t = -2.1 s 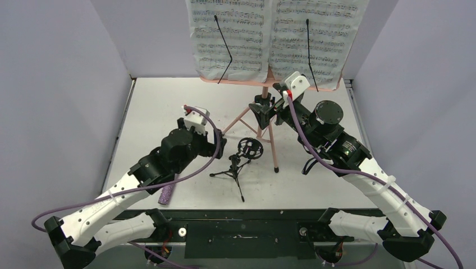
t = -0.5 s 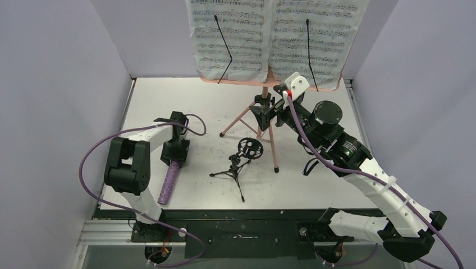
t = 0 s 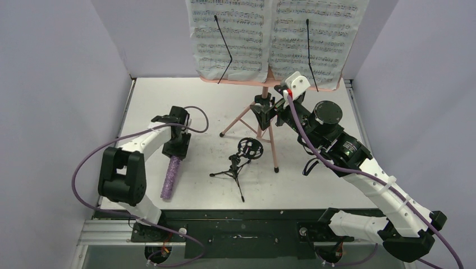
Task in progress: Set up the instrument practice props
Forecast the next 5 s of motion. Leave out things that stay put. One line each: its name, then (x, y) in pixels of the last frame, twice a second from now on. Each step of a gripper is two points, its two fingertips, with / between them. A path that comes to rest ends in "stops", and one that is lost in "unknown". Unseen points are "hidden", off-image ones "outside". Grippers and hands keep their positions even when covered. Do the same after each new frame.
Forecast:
purple glitter microphone: (173, 171) (183, 159) (193, 147) (202, 137) (206, 138) (211, 138) (215, 138) (219, 135) (229, 127) (246, 115) (256, 115)
robot's left gripper: (172, 157)/(181, 159) (178, 129)/(187, 130) (183, 117)/(192, 123) (205, 123)/(210, 132) (217, 129)/(220, 139) (217, 129)/(221, 138) (218, 127)/(221, 136) (215, 116)/(223, 137) (209, 109)/(221, 134) (201, 112)/(217, 132) (203, 115)/(220, 133)
robot's right gripper: (251, 105)/(274, 86) (246, 105)/(269, 86) (233, 115)/(250, 93) (215, 125)/(223, 97) (202, 134)/(205, 110) (201, 133)/(204, 111) (202, 129)/(204, 114) (205, 126)/(208, 111) (216, 115)/(222, 102) (240, 99)/(251, 88) (261, 93)/(275, 88)

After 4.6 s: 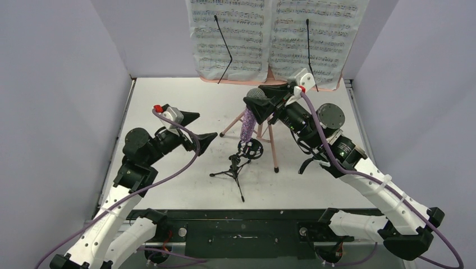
purple glitter microphone: (251, 113) (257, 115) (264, 118) (268, 118) (268, 118) (269, 120) (269, 122) (268, 125) (268, 127) (269, 131) (268, 135)
robot's left gripper: (200, 114)/(217, 132) (207, 117)/(223, 135) (222, 126)/(234, 145) (235, 138)/(243, 158) (239, 153)/(244, 163) (241, 159)/(244, 167) (241, 161)/(244, 169) stops
robot's right gripper: (246, 96)/(258, 86) (267, 93)/(280, 89) (270, 95)/(284, 93) (271, 95)/(285, 94) (273, 95)/(286, 93) (274, 97)/(287, 95) (273, 100)/(287, 97) (271, 100)/(284, 98) (272, 105)/(284, 103) (275, 108)/(288, 106) (269, 110)/(282, 107)

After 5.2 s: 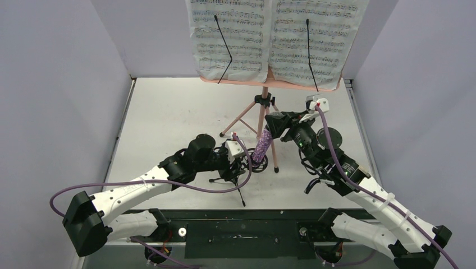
purple glitter microphone: (266, 137) (267, 141) (261, 149) (257, 153) stops
robot's left gripper: (241, 160)/(245, 171) (240, 160)/(245, 171) (240, 160)/(245, 170) (241, 159)/(246, 170) (242, 156)/(248, 171) (244, 145)/(255, 165) (231, 125)/(246, 141) (199, 123)/(218, 129) (172, 139)/(192, 136) (165, 148)/(185, 142) (151, 150)/(171, 143)
robot's right gripper: (267, 115)/(279, 112) (271, 123)/(282, 119) (262, 134)/(272, 128) (257, 137)/(268, 131) (254, 143)/(269, 135) (249, 128)/(270, 117) (250, 119)/(272, 110) (271, 113)/(292, 110) (289, 127)/(310, 129) (294, 138)/(315, 140) (309, 139)/(330, 144)

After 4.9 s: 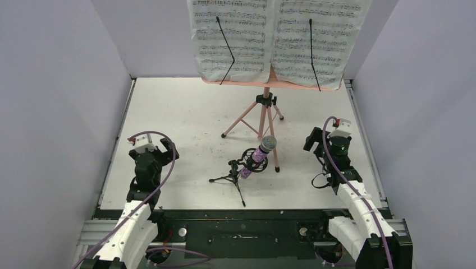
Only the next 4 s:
robot's left gripper: (152, 150)/(173, 143) (149, 154)/(170, 147) (149, 150)/(170, 145) (153, 140)/(173, 136) (156, 138)/(177, 136) stops
robot's right gripper: (308, 138)/(328, 144) (318, 142)/(339, 149) (320, 142)/(340, 150) (318, 139)/(338, 145) (313, 138)/(333, 142) (310, 137)/(330, 139) (305, 136)/(325, 137) stops

